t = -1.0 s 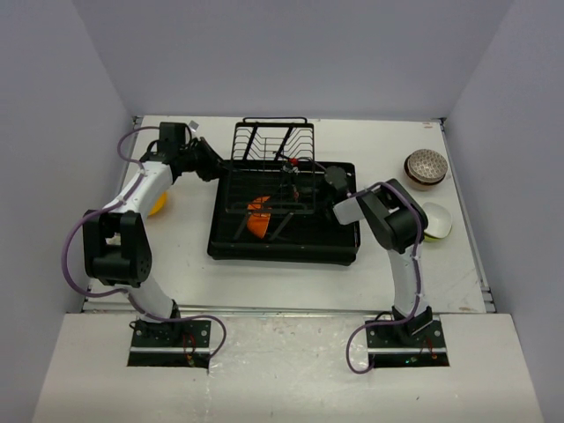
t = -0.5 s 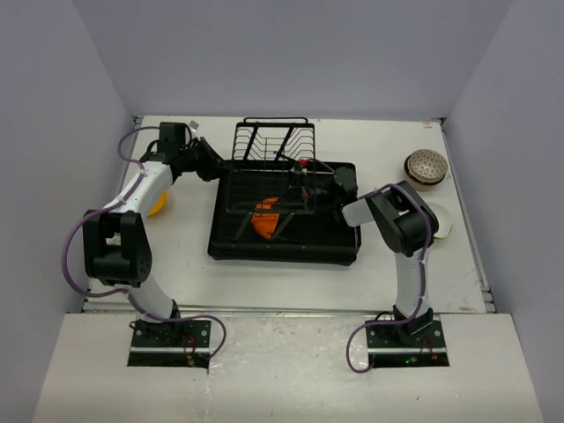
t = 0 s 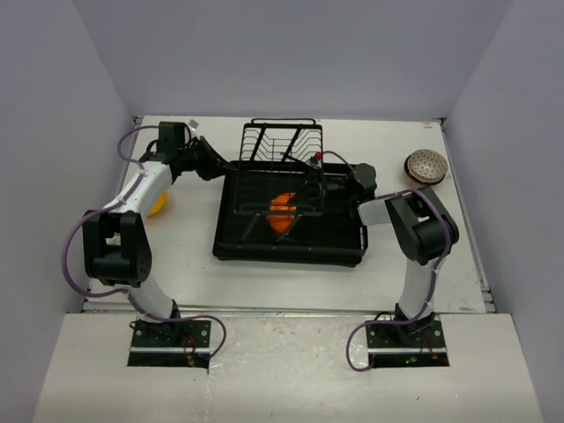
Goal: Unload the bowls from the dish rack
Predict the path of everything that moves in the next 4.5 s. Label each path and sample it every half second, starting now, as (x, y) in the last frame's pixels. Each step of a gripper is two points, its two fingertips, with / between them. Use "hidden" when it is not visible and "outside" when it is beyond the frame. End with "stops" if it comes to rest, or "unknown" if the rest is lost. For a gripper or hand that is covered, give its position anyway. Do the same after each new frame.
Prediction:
orange bowl with white inside: (282, 212) (291, 203) (321, 186) (356, 176) (387, 172) (405, 196) (402, 201) (400, 199) stops
robot's left gripper: (235, 168)/(235, 168) (234, 167)/(234, 167) (232, 166)/(232, 166) (229, 170)/(229, 170) (214, 147)/(214, 147) (188, 145)/(188, 145) (161, 164)/(161, 164) (154, 182)/(154, 182) (152, 187)/(154, 186) (137, 194)/(169, 178)
robot's right gripper: (288, 205)/(288, 206) (297, 199)/(296, 200) (324, 176)/(324, 176) (359, 166)/(359, 167) (380, 161)/(381, 161) (391, 188)/(392, 189) (385, 195)/(386, 195) (376, 192)/(385, 195) (368, 176)/(396, 185) (370, 170)/(400, 180)

